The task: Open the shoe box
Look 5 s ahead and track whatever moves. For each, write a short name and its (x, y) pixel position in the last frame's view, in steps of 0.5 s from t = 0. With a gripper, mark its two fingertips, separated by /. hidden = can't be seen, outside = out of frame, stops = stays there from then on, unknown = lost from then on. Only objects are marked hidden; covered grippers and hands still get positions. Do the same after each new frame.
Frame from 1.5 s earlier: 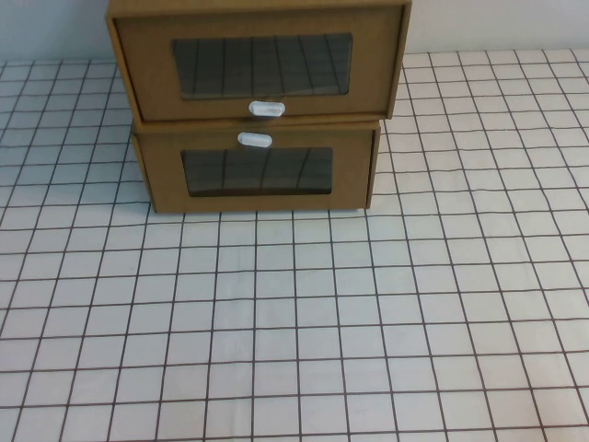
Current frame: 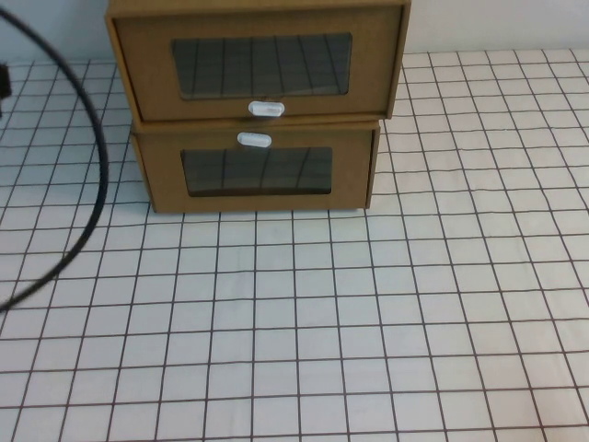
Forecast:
brown cardboard shoe box drawer: (263, 48) (263, 48) (263, 48) (263, 48) (263, 48) (263, 48) (264, 50) (265, 54) (266, 58) stops
right gripper: outside outside outside outside outside outside (409, 203)/(434, 174) (306, 180)/(329, 144) (270, 151)/(287, 117) (265, 134)/(274, 104) (266, 133)/(274, 104)

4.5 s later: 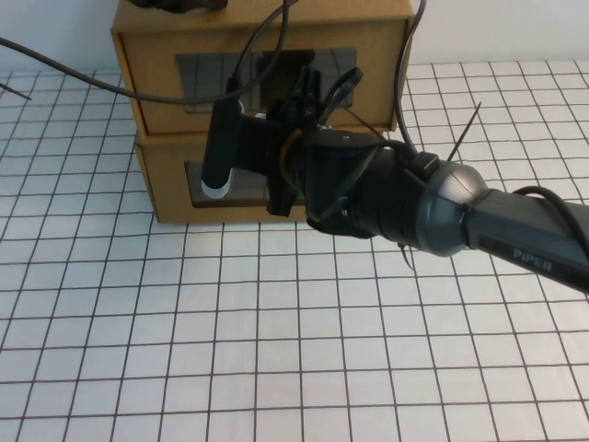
brown cardboard shoe box drawer: (266, 60) (266, 60) (266, 60) (266, 60) (266, 60) (265, 63) (264, 69) (267, 91) (269, 126) (269, 146) (271, 150)
right gripper: (265, 134)/(274, 104) (266, 133)/(274, 104) (266, 129)/(271, 108) (268, 124)/(270, 114) (268, 123)/(270, 115) (268, 131)/(269, 122) (267, 144)/(269, 135) (273, 178)/(274, 168) (278, 238)/(279, 228) (283, 272)/(287, 256) (332, 245)/(345, 207)

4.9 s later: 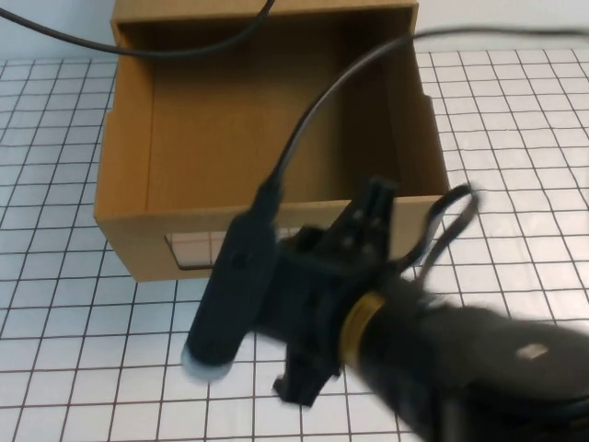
right gripper: (296, 269)/(308, 235) (474, 147)/(492, 97) outside outside outside outside outside outside outside outside outside

